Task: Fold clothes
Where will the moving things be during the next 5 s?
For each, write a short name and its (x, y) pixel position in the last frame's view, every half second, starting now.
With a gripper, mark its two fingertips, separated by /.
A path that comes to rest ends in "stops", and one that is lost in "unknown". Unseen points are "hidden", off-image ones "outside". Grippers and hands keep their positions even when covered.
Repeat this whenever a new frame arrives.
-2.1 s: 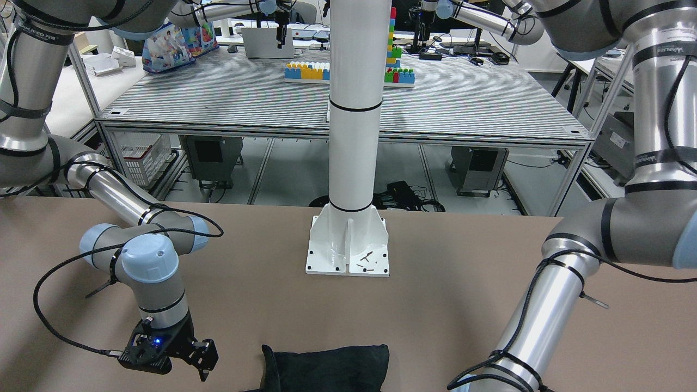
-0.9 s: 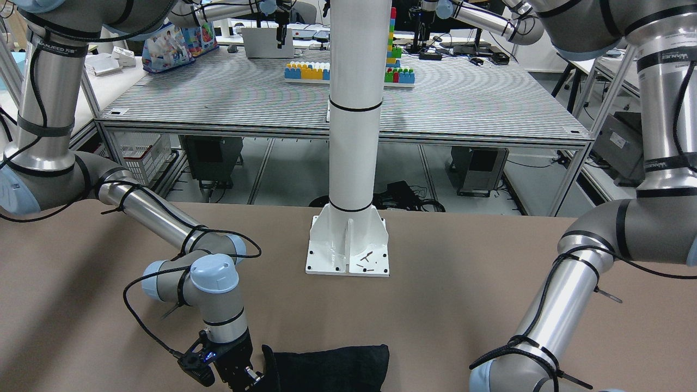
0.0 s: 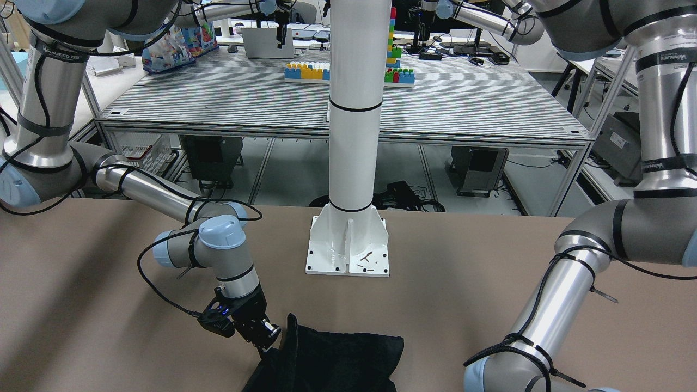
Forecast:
left gripper: (264, 352)/(268, 350) (247, 349)/(269, 351) (241, 348)/(277, 349) (246, 347)/(291, 345) (255, 351)/(303, 348) (264, 355)/(313, 351) (244, 359)/(292, 353) (232, 357)/(278, 349) (235, 359)/(279, 354) (245, 364)/(287, 362) (255, 363)/(286, 362)

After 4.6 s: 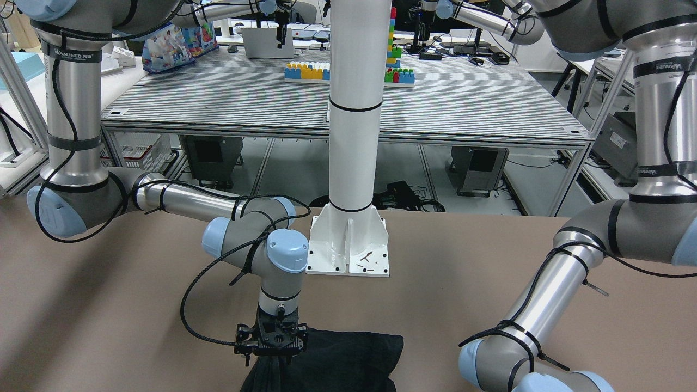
black garment: (327, 365) (327, 365) (327, 365) (324, 364) (319, 362) (315, 361) stops
left gripper: (247, 365)/(289, 364) (258, 362)/(285, 361) (268, 359)/(281, 358) (266, 358)/(276, 357) (256, 358)/(269, 356) (246, 358)/(263, 355) (234, 365)/(265, 361) (225, 373)/(271, 367) outside outside outside

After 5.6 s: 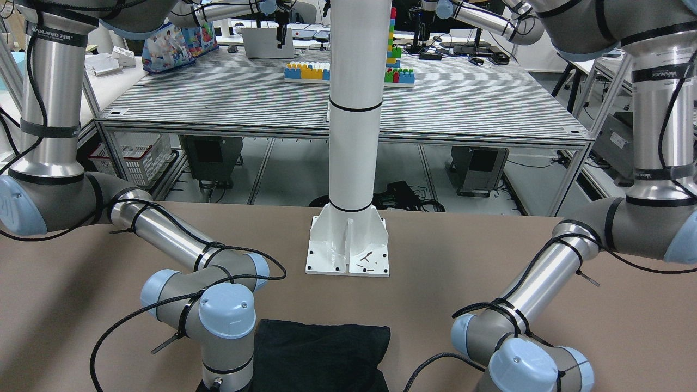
black garment: (313, 360) (313, 360) (313, 360) (313, 360) (329, 360) (343, 359) (348, 359) stops

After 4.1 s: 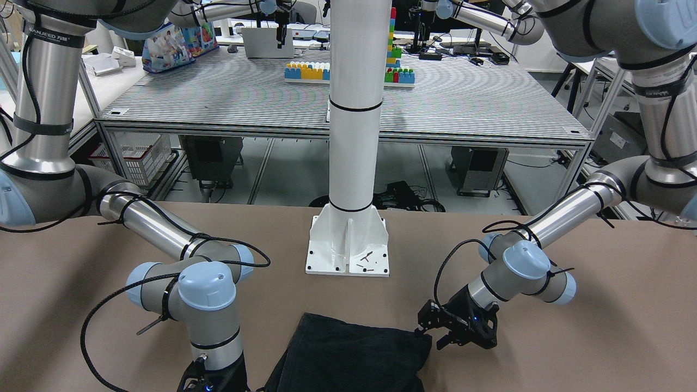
right gripper: (418, 332)/(439, 347) (421, 335)/(435, 347) (423, 338)/(432, 346) (423, 339)/(427, 344) (413, 329)/(417, 333) (403, 319)/(407, 323) (398, 316)/(412, 326) (395, 315)/(420, 332) (390, 309)/(407, 321) (386, 303)/(392, 308) (390, 304)/(397, 310)

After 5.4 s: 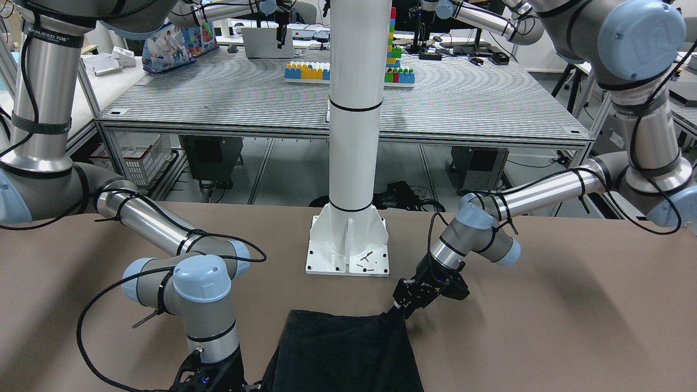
left gripper: outside outside outside (247, 360)/(280, 361) (259, 346)/(287, 347) (265, 342)/(289, 342) (269, 342)/(290, 341) (272, 341)/(292, 340) (276, 341)/(294, 340) (283, 339)/(293, 338) (286, 330)/(290, 329)

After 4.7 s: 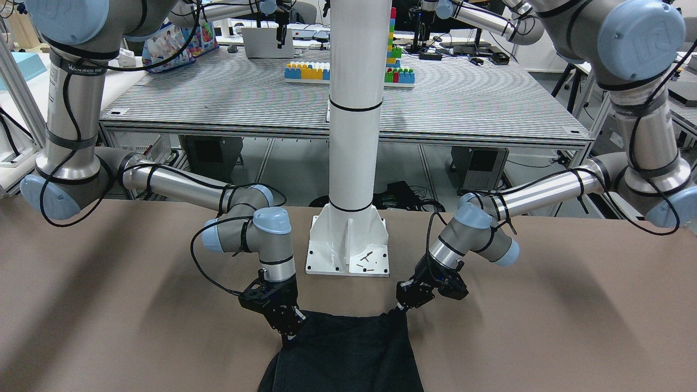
black garment: (344, 355) (339, 350) (334, 345) (328, 345) (314, 374) hidden hidden hidden hidden hidden hidden
left gripper: (288, 338)/(292, 336) (284, 324)/(288, 323) (281, 311)/(285, 309) (275, 308)/(280, 306) (261, 359)/(266, 357) outside outside outside outside outside outside
right gripper: (397, 306)/(402, 309) (393, 304)/(397, 307) (388, 301)/(393, 305) (384, 310)/(389, 313) (386, 373)/(392, 376) outside outside outside outside outside outside

